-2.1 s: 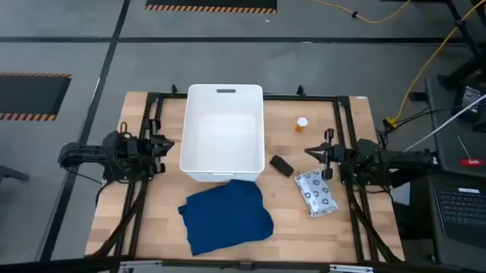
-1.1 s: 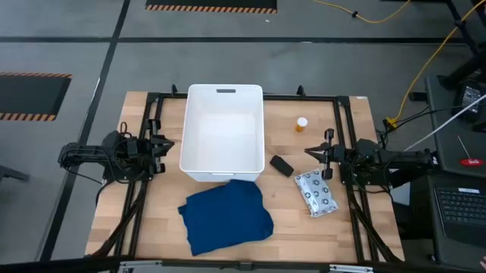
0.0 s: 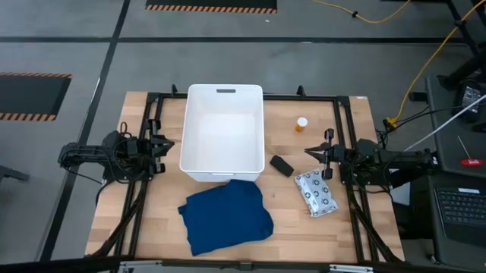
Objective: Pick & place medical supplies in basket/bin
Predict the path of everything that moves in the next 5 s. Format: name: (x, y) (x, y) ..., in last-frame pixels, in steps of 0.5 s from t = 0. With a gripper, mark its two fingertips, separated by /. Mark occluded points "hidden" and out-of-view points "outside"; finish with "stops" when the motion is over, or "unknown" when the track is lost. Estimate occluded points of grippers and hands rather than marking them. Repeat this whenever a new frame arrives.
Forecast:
robot's left gripper: (174, 143)/(174, 144) (174, 143)/(174, 144) (174, 143)/(174, 144) (174, 143)/(174, 144) (174, 143)/(174, 144) (173, 143)/(173, 144) (173, 141)/(173, 141) (180, 123)/(180, 123) stops
robot's right gripper: (305, 152)/(305, 150) (305, 152)/(305, 150) (305, 152)/(305, 150) (305, 152)/(305, 150) (305, 151)/(305, 149) (306, 149)/(306, 148) (307, 148)/(307, 146) (307, 141)/(308, 140) (305, 132)/(305, 131) (309, 136)/(309, 135) (309, 137)/(310, 135)

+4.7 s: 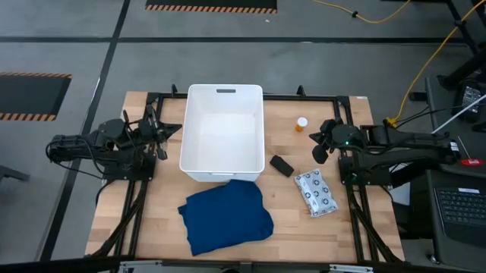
robot's left gripper: (183, 126)/(183, 126) (182, 125)/(182, 126) (182, 125)/(182, 126) (189, 137)/(190, 137) (197, 150)/(197, 150) (199, 171)/(199, 171) (198, 201)/(198, 201) (199, 231)/(199, 231) (187, 242)/(187, 242) (185, 243)/(185, 243) (187, 237)/(189, 240)
robot's right gripper: (310, 137)/(310, 136) (307, 136)/(311, 132) (303, 129)/(313, 123) (300, 132)/(307, 124) (301, 132)/(301, 132) (287, 138)/(287, 138) (286, 150)/(286, 149) (285, 160)/(285, 160) stops

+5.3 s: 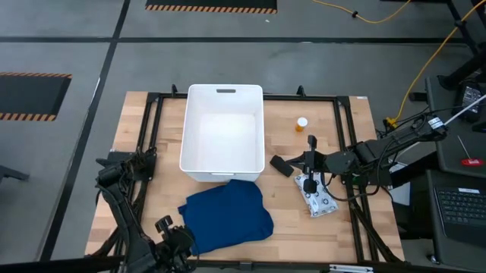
blue folded cloth: (226, 217) (226, 217) (226, 217) (226, 217) (226, 217) (226, 217) (226, 215) (226, 212) (226, 209) stops
robot's left gripper: (188, 233)/(192, 241) (197, 233)/(200, 246) (210, 244)/(211, 255) (212, 250)/(212, 260) (215, 246)/(216, 257) (218, 242)/(216, 256) (217, 239)/(213, 251) (217, 233)/(215, 244) (215, 222)/(214, 233) (217, 218)/(218, 228) (216, 221)/(218, 227)

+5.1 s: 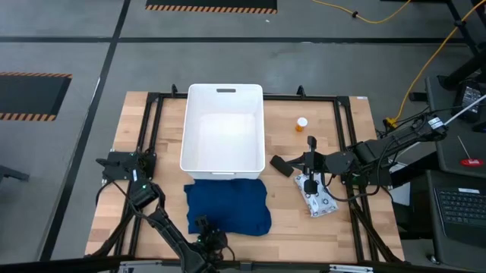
blue folded cloth: (227, 207) (227, 207) (233, 211) (235, 223) (226, 215) (229, 201) (233, 173) (232, 145) (230, 123) (226, 106) (217, 111)
robot's left gripper: (216, 223)/(217, 226) (213, 225)/(213, 225) (223, 225)/(223, 225) (224, 218)/(224, 218) (223, 202)/(223, 202) (218, 184)/(218, 184) (225, 149)/(225, 149) (228, 117)/(229, 117) (224, 81)/(224, 81) (218, 70)/(218, 70) (211, 84)/(211, 84)

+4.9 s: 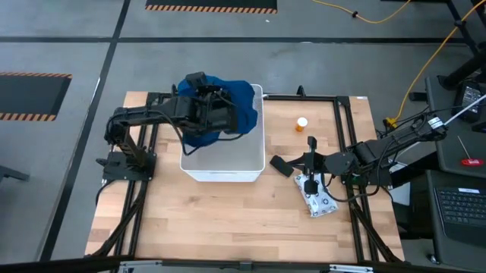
blue folded cloth: (217, 109) (216, 120) (218, 127) (219, 133) (223, 138) (228, 139) stops
robot's left gripper: (211, 81)/(211, 81) (211, 92)/(212, 92) (223, 106)/(223, 106) (229, 127)/(229, 127) (236, 140)/(236, 140) (248, 132)/(248, 132) (244, 136)/(244, 136) (243, 135)/(244, 140) (228, 125)/(229, 131) (223, 125)/(223, 125) (211, 125)/(211, 125)

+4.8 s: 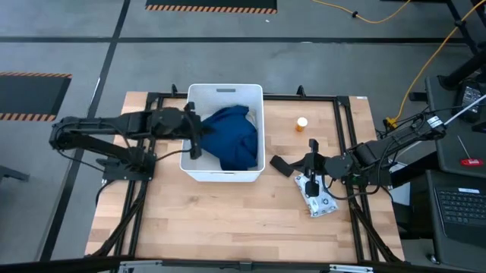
robot's left gripper: (216, 130)/(216, 130) (205, 124)/(205, 124) (205, 123)/(205, 123) (197, 118)/(197, 118) (183, 117)/(183, 118) stops
robot's right gripper: (289, 167)/(289, 167) (289, 159)/(290, 159) (290, 157)/(290, 157) (288, 142)/(289, 141) (295, 126)/(296, 126) (299, 124)/(306, 116) (298, 123)/(307, 115) (298, 124)/(308, 117) (297, 125)/(306, 120) stops

